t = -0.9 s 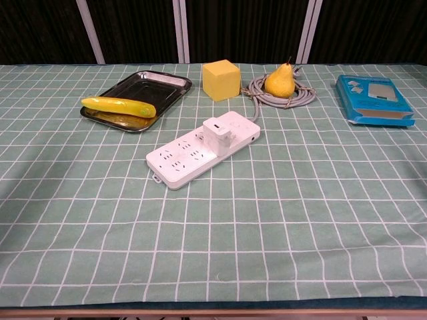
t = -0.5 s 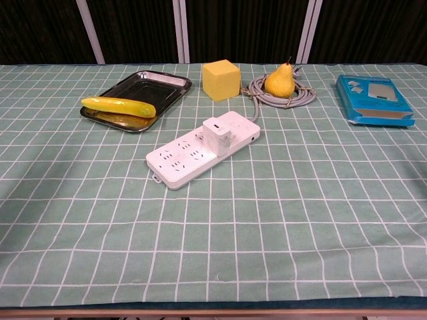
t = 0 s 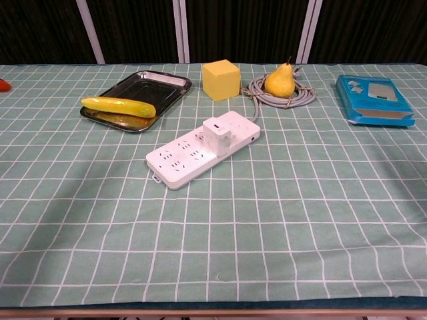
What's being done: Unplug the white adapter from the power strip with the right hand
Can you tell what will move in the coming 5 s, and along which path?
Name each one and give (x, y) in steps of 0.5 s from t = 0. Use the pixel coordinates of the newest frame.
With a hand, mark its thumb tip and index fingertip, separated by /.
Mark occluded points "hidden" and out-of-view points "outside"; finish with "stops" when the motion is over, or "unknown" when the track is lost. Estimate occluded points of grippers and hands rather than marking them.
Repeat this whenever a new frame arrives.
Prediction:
left robot hand: (11, 87)/(0, 30) (113, 171)/(159, 137) (151, 180)/(190, 153) (165, 188)/(202, 164) stops
right robot hand: outside outside (387, 96)/(355, 11) (344, 88)/(306, 8) (294, 101)/(244, 35) (261, 137)/(209, 86) (246, 159)/(201, 116) (240, 164)/(203, 123) (231, 164)/(201, 125) (226, 157)/(203, 124) (224, 155)/(203, 125)

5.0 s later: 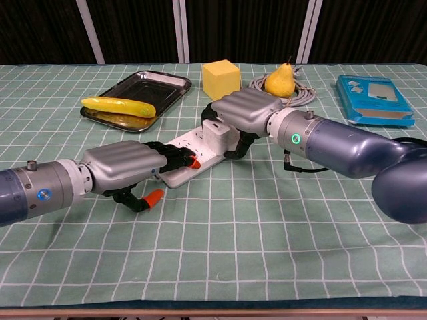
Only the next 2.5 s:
white adapter: (216, 137) (217, 136) (216, 126) (218, 104) (263, 93) (306, 141)
left robot hand: (163, 191)/(199, 167) (163, 192)/(199, 167) (162, 193)/(199, 167) (162, 193)/(197, 167) (159, 111)/(186, 57) (77, 87)/(99, 16)
right robot hand: (224, 155)/(203, 125) (224, 153)/(202, 124) (223, 141)/(203, 113) (223, 121)/(205, 92) (267, 112)/(250, 81) (316, 146)/(291, 101)

